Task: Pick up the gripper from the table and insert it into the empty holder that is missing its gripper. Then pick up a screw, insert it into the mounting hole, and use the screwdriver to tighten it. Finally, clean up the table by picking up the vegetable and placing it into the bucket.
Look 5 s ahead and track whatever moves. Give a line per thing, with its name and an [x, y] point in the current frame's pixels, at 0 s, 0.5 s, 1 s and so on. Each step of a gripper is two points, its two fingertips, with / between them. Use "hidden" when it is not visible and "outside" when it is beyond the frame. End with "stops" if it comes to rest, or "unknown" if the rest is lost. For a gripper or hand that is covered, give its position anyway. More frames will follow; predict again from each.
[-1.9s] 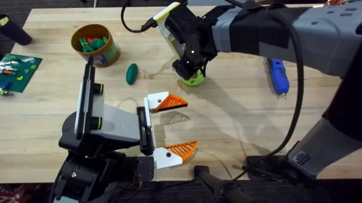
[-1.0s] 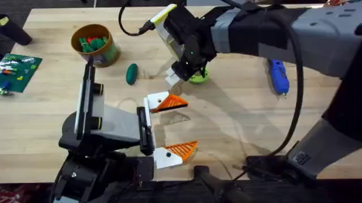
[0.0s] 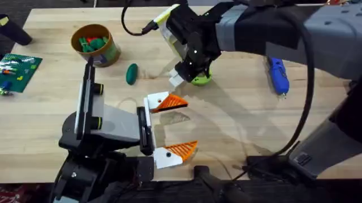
robot's right gripper: [178, 84]/[195, 69] [182, 82]/[194, 71] [182, 82]/[194, 71] [183, 81]/[195, 70] [186, 80]/[195, 72] [191, 75]/[191, 74] [190, 74]/[190, 74] [193, 75]/[193, 75] [193, 60]/[193, 60] [194, 45]/[194, 45] [197, 37]/[197, 37]

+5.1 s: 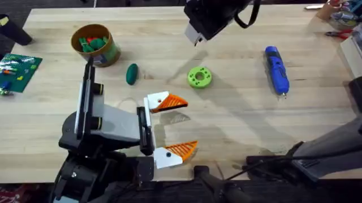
robot's right gripper: [197, 38]/[197, 38] [173, 58]/[173, 58] [155, 82]/[155, 82] [158, 93]/[158, 93] [157, 92]/[157, 92] [157, 92]/[157, 92] [157, 94]/[157, 94] stops

